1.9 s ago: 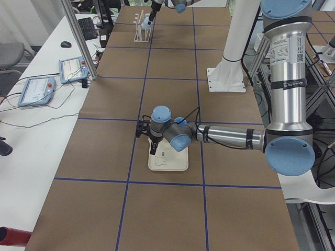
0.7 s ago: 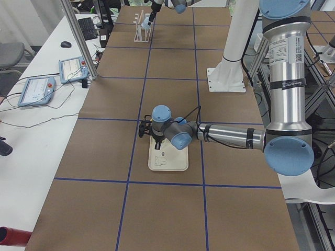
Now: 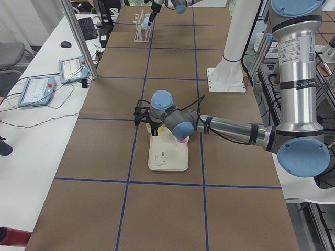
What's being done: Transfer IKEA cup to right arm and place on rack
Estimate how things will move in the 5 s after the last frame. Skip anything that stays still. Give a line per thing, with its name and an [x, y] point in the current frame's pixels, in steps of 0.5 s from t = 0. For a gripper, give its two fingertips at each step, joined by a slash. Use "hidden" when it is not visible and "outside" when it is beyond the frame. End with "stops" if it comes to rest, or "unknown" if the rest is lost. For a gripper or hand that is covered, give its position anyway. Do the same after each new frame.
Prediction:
cream cup: [152, 127] [145, 87] [149, 60] [156, 38] [156, 33] [157, 28] [159, 27] [160, 25] [160, 24] stops
robot's left gripper: [153, 131]/[153, 130] [145, 89]/[145, 88] [154, 57]/[154, 57] [159, 43]/[159, 43] [159, 35]/[159, 35] [159, 33]/[159, 33] [161, 32]/[161, 32] [163, 30]/[162, 30] [163, 31]/[163, 30] [163, 31]/[162, 29] [163, 35]/[159, 23]
robot's right gripper: [149, 26]/[152, 22] [150, 28]/[154, 27] [153, 25]/[157, 29] [153, 19]/[160, 27] [150, 16]/[159, 26] [150, 19]/[159, 28] [151, 19]/[160, 29] stops

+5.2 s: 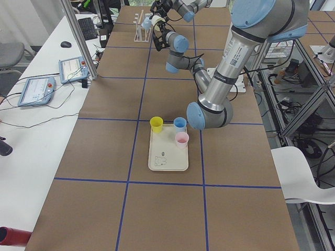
cream cup: [158, 22] [152, 20] [147, 17] [144, 16] [145, 18] [146, 19] [146, 22] [147, 24] [147, 26] stops
robot's left gripper: [162, 38]/[158, 25] [160, 43]/[156, 29] [160, 45]/[156, 32] [159, 46]/[155, 32] [159, 46]/[155, 33] [159, 46]/[155, 32] [159, 45]/[155, 32] [158, 46]/[155, 32] [150, 59]/[148, 44] [146, 85]/[147, 71] [161, 116]/[162, 103]
robot's right gripper: [150, 20]/[156, 27] [147, 19]/[151, 24] [141, 14]/[144, 15] [138, 11]/[142, 10] [139, 13]/[143, 12] [141, 14]/[144, 12] [142, 15]/[145, 13] [142, 17]/[147, 14] [143, 18]/[148, 16] [146, 22]/[150, 20] [149, 27]/[153, 25]

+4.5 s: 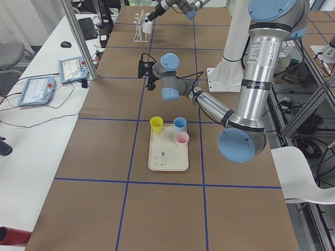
pink cup: [182, 140] [182, 140] [182, 140] [182, 140] [182, 140] [181, 138] [178, 133] [174, 128] [160, 92] [154, 62] [153, 40]
robot's left gripper: [147, 86]/[147, 72] [162, 117]/[163, 104] [175, 138]/[175, 126] [182, 145]/[182, 132] [183, 152]/[182, 139] [186, 147]/[186, 143] [184, 145]/[184, 144] [177, 132]/[177, 131] [165, 96]/[164, 96] [157, 60]/[157, 60] [156, 47]/[156, 47]
robot's right gripper: [146, 22]/[150, 21] [149, 27]/[153, 25] [152, 31]/[155, 29] [153, 33]/[156, 32] [153, 33]/[156, 32] [153, 33]/[156, 32] [153, 34]/[156, 32] [153, 34]/[156, 33] [152, 34]/[156, 34] [156, 34]/[160, 37] [162, 27]/[167, 36]

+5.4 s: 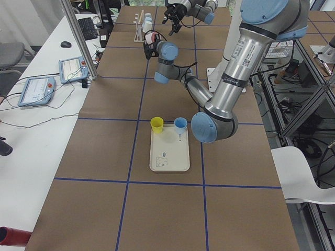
pink cup: [151, 38] [156, 34] [161, 30] [164, 29] [164, 28] [164, 28] [160, 27] [144, 25] [135, 22] [135, 19] [135, 15]
robot's left gripper: [156, 45]/[156, 44] [162, 38]/[162, 38] [166, 36]/[165, 35] [168, 35]/[168, 34] [171, 34]/[171, 33] [172, 38]/[171, 28] [167, 45]/[166, 30] [159, 53]/[157, 38] [156, 57]/[153, 43] [155, 61]/[152, 47] [155, 61]/[152, 47]
robot's right gripper: [163, 24]/[169, 35] [161, 24]/[168, 35] [160, 23]/[168, 34] [160, 23]/[168, 34] [160, 24]/[167, 34] [161, 26]/[166, 34] [154, 26]/[159, 34] [136, 25]/[140, 28] [125, 17]/[130, 17] [124, 9]/[129, 7] [129, 10]/[133, 7]

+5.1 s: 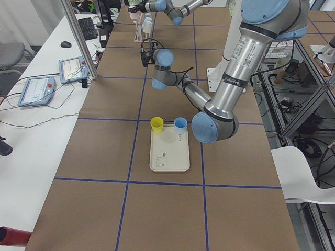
pink cup: [135, 14] [135, 15] [135, 17] [135, 18] [135, 19] [135, 21] [135, 23] [135, 25] stops
robot's left gripper: [155, 61]/[152, 47] [155, 61]/[152, 47] [155, 60]/[153, 46] [155, 60]/[153, 46] [155, 60]/[153, 45] [155, 60]/[153, 45] [155, 60]/[153, 45] [150, 67]/[148, 53] [142, 87]/[143, 72] [143, 113]/[146, 99] [155, 130]/[156, 116]
robot's right gripper: [129, 10]/[133, 7] [130, 12]/[134, 9] [129, 14]/[134, 11] [129, 14]/[133, 11] [129, 15]/[134, 11] [130, 17]/[135, 14] [130, 19]/[135, 14] [129, 16]/[135, 12] [138, 21]/[142, 17] [144, 30]/[148, 26] [148, 35]/[151, 31]

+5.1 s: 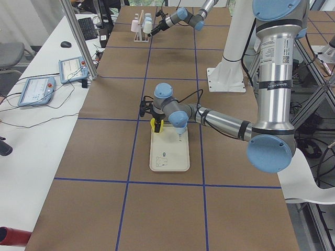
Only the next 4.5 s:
yellow cup: [157, 125] [157, 122] [157, 120] [155, 101] [153, 73] [155, 53] [164, 48] [171, 42] [175, 37] [175, 35]
robot's left gripper: [156, 131]/[157, 118] [161, 135]/[162, 122] [161, 127]/[162, 126] [150, 109]/[150, 108] [148, 77]/[148, 76] [158, 59]/[158, 59] [165, 55]/[165, 54] [172, 47]/[172, 47] [176, 42]/[176, 42] [176, 40]/[176, 39]
robot's right gripper: [149, 36]/[152, 32] [150, 37]/[153, 33] [150, 37]/[153, 33] [151, 38]/[154, 34] [159, 39]/[161, 38] [166, 36]/[169, 40] [167, 31]/[173, 39] stops

